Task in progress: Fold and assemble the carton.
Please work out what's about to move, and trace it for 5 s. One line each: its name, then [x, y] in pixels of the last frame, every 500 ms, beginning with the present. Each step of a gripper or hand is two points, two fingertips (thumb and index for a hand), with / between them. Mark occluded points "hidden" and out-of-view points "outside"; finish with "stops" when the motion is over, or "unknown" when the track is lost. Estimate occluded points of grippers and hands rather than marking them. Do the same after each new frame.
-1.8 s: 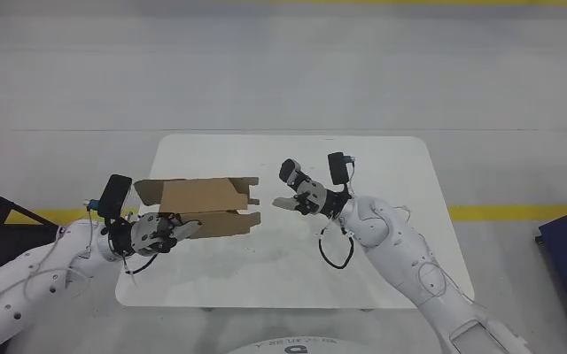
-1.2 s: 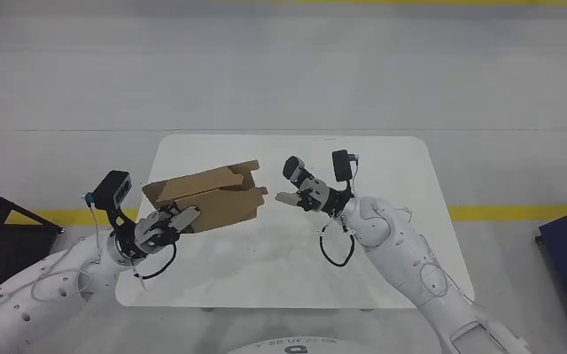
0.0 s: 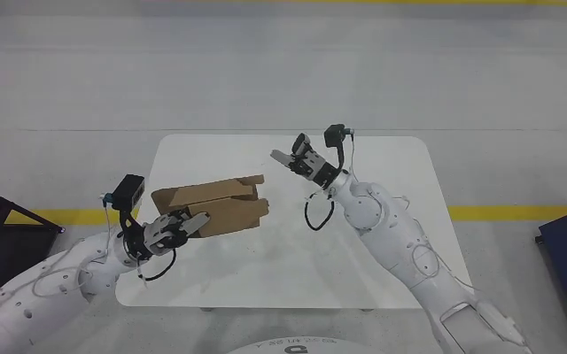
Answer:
brown cardboard carton: [213, 207] [225, 208] [237, 210] [223, 199] [232, 207] [229, 201] [226, 195] [221, 185] [217, 178] [220, 181] [229, 188]
hand on the left: [208, 215]/[186, 204] [218, 215]/[198, 203] [227, 216]/[209, 203] [222, 204]/[202, 194] [233, 211]/[214, 200] [230, 203]/[211, 193] [226, 195]/[208, 186] [217, 184]/[198, 176] [202, 173]/[186, 170] [203, 172]/[189, 173] [216, 177]/[202, 180]
hand on the right: [271, 154]/[294, 149] [271, 171]/[279, 162] [270, 189]/[263, 176] [276, 195]/[271, 174] [267, 196]/[261, 179] [266, 196]/[264, 177] [264, 196]/[266, 175] [271, 194]/[275, 173] [285, 195]/[284, 174] [286, 197]/[282, 175] [278, 200]/[276, 175]
robot's left gripper: [210, 214]/[210, 214] [218, 212]/[218, 213] [230, 215]/[230, 215] [224, 202]/[223, 203] [235, 210]/[234, 210] [226, 193]/[226, 193] [228, 195]/[227, 195] [213, 177]/[213, 177] [211, 176]/[211, 176] [194, 169]/[193, 169] [221, 180]/[221, 180]
robot's right gripper: [272, 154]/[293, 137] [260, 187]/[269, 159] [252, 206]/[258, 173] [265, 197]/[267, 166] [252, 211]/[257, 177] [264, 204]/[266, 170] [260, 200]/[266, 167] [276, 193]/[277, 161] [279, 200]/[275, 165] [299, 190]/[291, 160] [272, 205]/[271, 171]

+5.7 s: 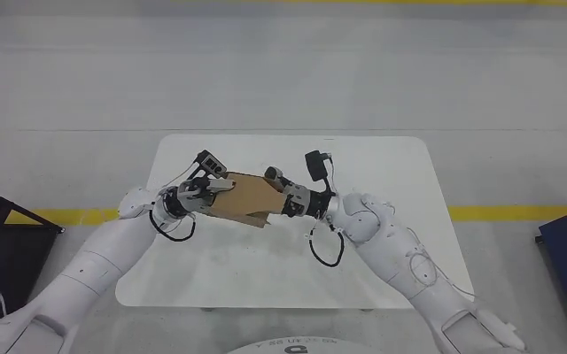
brown cardboard carton: [241, 198] [237, 202] [238, 207] [238, 209] [237, 206] [234, 199] [237, 192] [239, 193] [239, 193] [237, 190] [237, 187]
hand on the left: [235, 184]/[221, 191] [226, 186]/[216, 194] [227, 191]/[216, 199] [229, 192]/[218, 200] [228, 190]/[217, 198] [223, 184]/[214, 192] [226, 178]/[217, 187] [231, 180]/[220, 188] [231, 181]/[220, 189] [230, 178]/[219, 186] [230, 174]/[219, 182]
hand on the right: [268, 204]/[267, 176] [278, 201]/[279, 176] [282, 189]/[281, 171] [275, 196]/[273, 177] [269, 208]/[267, 183] [270, 206]/[270, 182] [265, 225]/[270, 191] [259, 209]/[269, 179] [264, 199]/[269, 174] [287, 193]/[277, 172] [310, 177]/[280, 172]
robot's left gripper: [237, 184]/[237, 184] [224, 185]/[223, 184] [229, 191]/[228, 191] [233, 194]/[233, 193] [235, 194]/[234, 193] [230, 188]/[230, 187] [227, 178]/[227, 177] [235, 181]/[234, 180] [233, 181]/[233, 181] [233, 178]/[233, 178] [231, 173]/[231, 173]
robot's right gripper: [259, 208]/[262, 173] [282, 207]/[276, 170] [284, 195]/[278, 162] [273, 200]/[267, 169] [264, 208]/[262, 174] [266, 203]/[266, 169] [267, 229]/[265, 184] [261, 206]/[267, 169] [258, 198]/[266, 164] [289, 193]/[269, 160] [328, 171]/[283, 156]

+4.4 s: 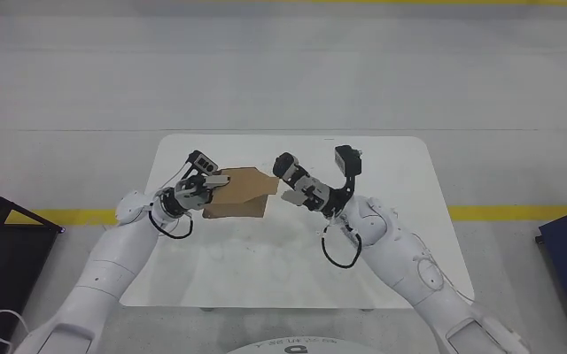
brown cardboard carton: [237, 191] [237, 188] [236, 182] [235, 178] [235, 176] [238, 175] [236, 175] [233, 174] [234, 175] [240, 177] [242, 178]
hand on the left: [229, 179]/[219, 187] [230, 175]/[220, 183] [228, 171]/[219, 179] [225, 167]/[217, 175] [225, 165]/[217, 173] [229, 165]/[220, 173] [227, 165]/[219, 173] [224, 164]/[216, 172] [224, 165]/[216, 173] [229, 168]/[221, 175] [233, 170]/[224, 177]
hand on the right: [282, 196]/[276, 172] [309, 181]/[281, 173] [311, 159]/[274, 166] [303, 148]/[266, 162] [303, 145]/[264, 160] [296, 152]/[262, 170] [284, 160]/[262, 172] [270, 170]/[262, 171] [262, 179]/[264, 171] [267, 187]/[269, 172] [279, 187]/[276, 167]
robot's left gripper: [232, 179]/[232, 178] [233, 175]/[232, 175] [230, 169]/[230, 168] [228, 166]/[227, 165] [227, 164]/[226, 164] [232, 164]/[232, 164] [226, 164]/[226, 164] [226, 163]/[226, 163] [226, 163]/[226, 163] [229, 165]/[228, 165] [237, 169]/[236, 169]
robot's right gripper: [285, 195]/[275, 158] [324, 178]/[281, 159] [330, 143]/[278, 150] [305, 151]/[261, 160] [313, 146]/[264, 155] [302, 154]/[257, 166] [282, 158]/[249, 167] [263, 163]/[256, 164] [261, 180]/[257, 173] [268, 189]/[261, 169] [284, 188]/[273, 166]

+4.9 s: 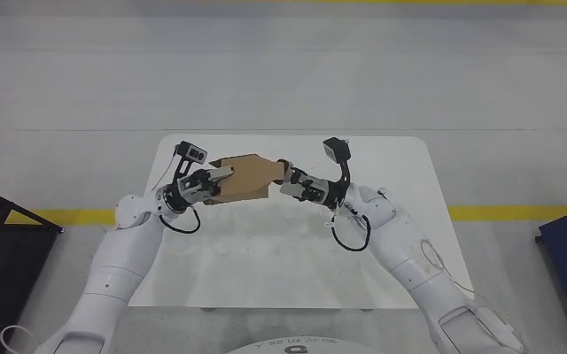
brown cardboard carton: [243, 178] [240, 181] [231, 180] [235, 182] [239, 183] [242, 185] [244, 185] [245, 187] [247, 187] [241, 183] [241, 184]
hand on the right: [281, 189]/[276, 168] [270, 178]/[273, 165] [266, 180]/[269, 167] [266, 181]/[268, 168] [267, 183]/[267, 169] [271, 183]/[270, 168] [280, 171]/[281, 163] [280, 165]/[282, 162] [270, 180]/[269, 168] [285, 174]/[282, 168] [289, 186]/[276, 181]
robot's left gripper: [235, 168]/[235, 168] [237, 171]/[236, 170] [231, 169]/[231, 169] [234, 170]/[234, 170] [241, 179]/[241, 178] [237, 176]/[237, 176] [235, 175]/[235, 175] [238, 178]/[238, 178] [239, 178]/[239, 178] [233, 173]/[233, 173] [232, 174]/[232, 174]
robot's right gripper: [284, 189]/[272, 167] [273, 177]/[272, 162] [268, 178]/[269, 165] [256, 183]/[262, 171] [256, 186]/[263, 172] [263, 178]/[269, 166] [290, 171]/[287, 158] [283, 163]/[283, 154] [264, 183]/[269, 168] [281, 174]/[280, 160] [301, 190]/[275, 178]

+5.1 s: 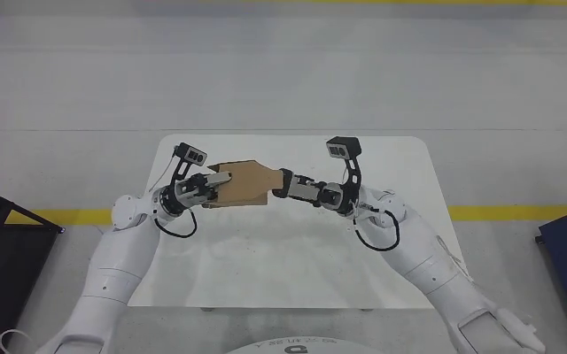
hand on the right: [289, 189]/[274, 184] [278, 190]/[266, 184] [284, 185]/[271, 178] [288, 192]/[279, 177] [274, 196]/[276, 178] [265, 194]/[271, 179] [265, 194]/[269, 180] [264, 193]/[268, 181] [272, 193]/[275, 181] [280, 192]/[283, 181] [291, 191]/[293, 181]
robot's left gripper: [233, 174]/[233, 174] [236, 176]/[235, 176] [234, 175]/[233, 175] [234, 175]/[233, 175] [242, 179]/[241, 179] stops
robot's right gripper: [300, 190]/[273, 179] [282, 190]/[259, 184] [281, 186]/[261, 179] [301, 192]/[286, 171] [269, 196]/[267, 177] [269, 189]/[269, 174] [262, 189]/[266, 176] [257, 192]/[265, 178] [252, 192]/[263, 178] [270, 187]/[276, 172] [287, 193]/[286, 174]

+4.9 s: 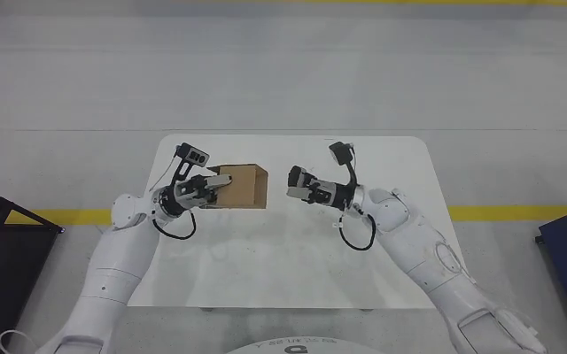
brown cardboard carton: [237, 186] [238, 204] [243, 215] [245, 218] [245, 218] [245, 218] [245, 218] [245, 218] [246, 218] [250, 218] [254, 218]
hand on the left: [231, 179]/[221, 187] [258, 204]/[241, 204] [272, 213]/[250, 218] [266, 198]/[243, 204] [223, 185]/[214, 202] [187, 172]/[198, 196] [187, 165]/[201, 189] [196, 166]/[206, 190] stops
hand on the right: [287, 192]/[290, 181] [307, 187]/[304, 179] [319, 185]/[313, 179] [308, 184]/[310, 178] [291, 187]/[301, 180] [259, 204]/[266, 196] [240, 214]/[244, 210] [239, 214]/[244, 216] [242, 216]/[246, 219] [247, 215]/[249, 219] [252, 214]/[252, 219]
robot's left gripper: [234, 178]/[233, 177] [258, 203]/[259, 203] [251, 214]/[263, 217] [252, 187]/[295, 195] [200, 201]/[210, 188] [198, 178]/[178, 163] [204, 183]/[191, 168] stops
robot's right gripper: [290, 192]/[287, 173] [309, 185]/[303, 167] [332, 183]/[320, 165] [315, 186]/[311, 168] [292, 184]/[299, 170] [247, 212]/[259, 196] [240, 215]/[240, 215] [236, 211]/[236, 210] [246, 209]/[246, 209] [249, 212]/[250, 212] [264, 214]/[264, 214]

